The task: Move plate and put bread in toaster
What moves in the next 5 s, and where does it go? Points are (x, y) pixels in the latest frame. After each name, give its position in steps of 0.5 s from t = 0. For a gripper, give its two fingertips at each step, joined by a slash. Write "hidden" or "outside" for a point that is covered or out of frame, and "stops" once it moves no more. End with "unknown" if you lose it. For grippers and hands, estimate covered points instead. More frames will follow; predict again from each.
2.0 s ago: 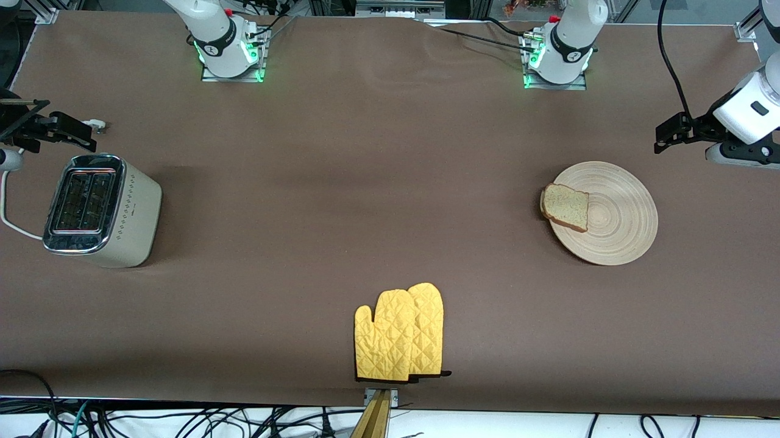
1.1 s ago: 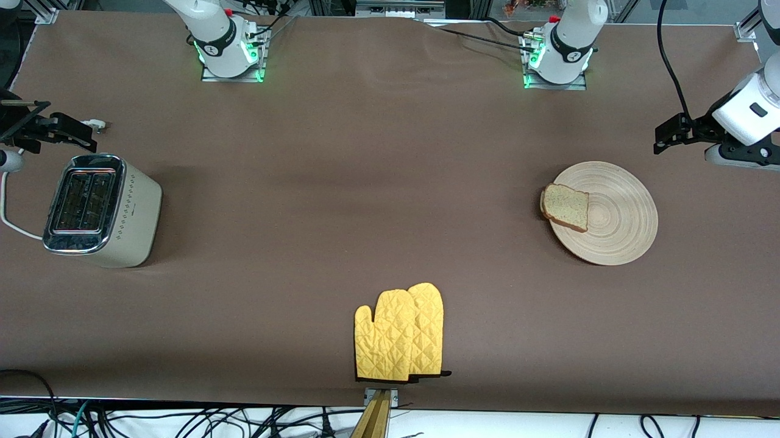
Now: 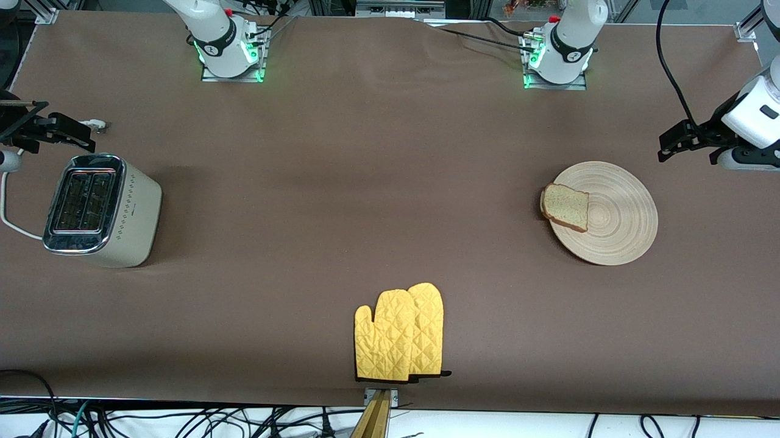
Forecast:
robot's left gripper: (661, 158)/(709, 160) (675, 168)/(723, 168) (679, 170)/(726, 169) (676, 170)/(724, 170) (676, 170)/(724, 170) (685, 184)/(730, 182) (690, 205)/(728, 201) (672, 212)/(699, 208) (675, 213)/(693, 219) (657, 205)/(667, 214) (650, 203)/(658, 214)

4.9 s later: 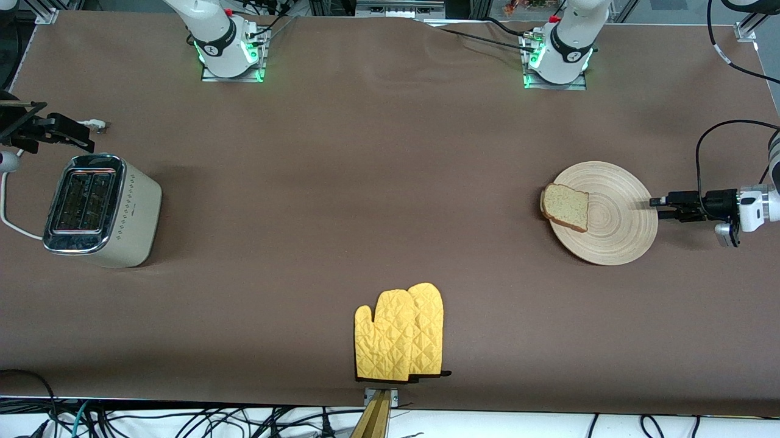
round wooden plate: (602, 213) (602, 213) (602, 213) (598, 212) (592, 212) (581, 217) (556, 226) (508, 235) (442, 232) (391, 218) (358, 209)
slice of bread: (565, 207) (565, 207) (565, 207) (561, 206) (554, 205) (543, 209) (519, 217) (470, 225) (402, 225) (352, 214) (321, 206)
robot's left gripper: (651, 203)/(659, 214) (644, 203)/(650, 214) (640, 207)/(645, 215) (633, 212)/(634, 214) (631, 212)/(632, 213) (622, 214)/(622, 215) (602, 224)/(602, 225) (554, 236)/(555, 237) (490, 231)/(491, 232) (433, 214)/(435, 214) (399, 204)/(401, 204)

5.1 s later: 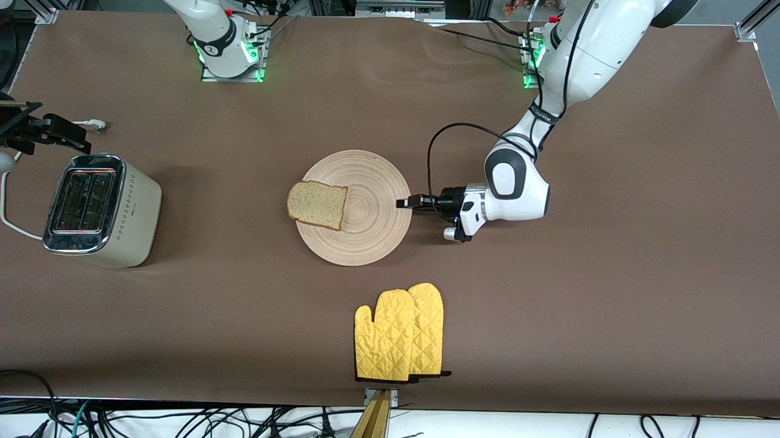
robot's left gripper: (397, 203)/(399, 204) (395, 206)/(396, 207) (399, 212)/(402, 212) (409, 221)/(422, 225) (474, 219)/(489, 225) (532, 204)/(559, 210) (597, 194)/(637, 199) (631, 185)/(678, 187) (653, 186)/(702, 186) (651, 182)/(698, 182) (653, 177)/(699, 176)
robot's right gripper: (35, 150)/(87, 150) (46, 157)/(96, 157) (56, 155)/(106, 153) (99, 168)/(142, 166) (181, 188)/(214, 193) (248, 194)/(277, 203) (280, 201)/(307, 211) (293, 202)/(319, 211) (293, 196)/(320, 204) (293, 189)/(320, 198) (301, 191)/(315, 196)

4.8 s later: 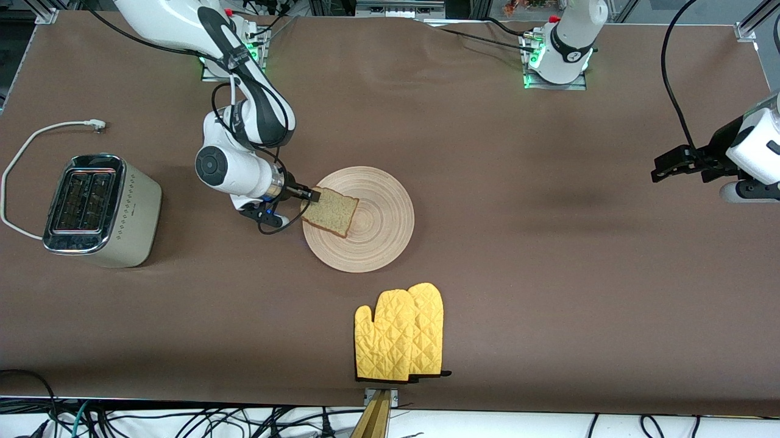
slice of bread: (329, 212) (329, 212) (329, 213) (322, 215) (292, 206) (235, 185) (148, 176) (62, 167) (43, 173) (39, 182) (35, 191)
robot's right gripper: (297, 190)/(318, 197) (303, 192)/(313, 196) (308, 195)/(309, 195) (305, 200)/(306, 201) (273, 189)/(275, 189) (207, 166)/(208, 166) (97, 157)/(98, 157) (17, 147)/(19, 147) outside outside outside

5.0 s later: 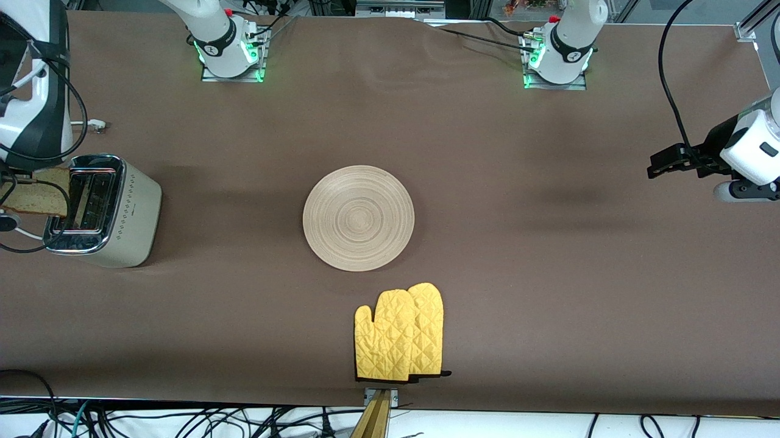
slice of bread: (35, 191) (46, 197) (56, 203) hidden hidden hidden (71, 204) stops
robot's right gripper: outside (8, 181)/(10, 181) (25, 186)/(27, 186) (50, 193)/(52, 193) (59, 198)/(65, 199) (37, 201)/(77, 208) (16, 188)/(71, 196) (62, 185)/(115, 187) (92, 184)/(141, 182) (92, 175)/(139, 170) (36, 147)/(88, 146)

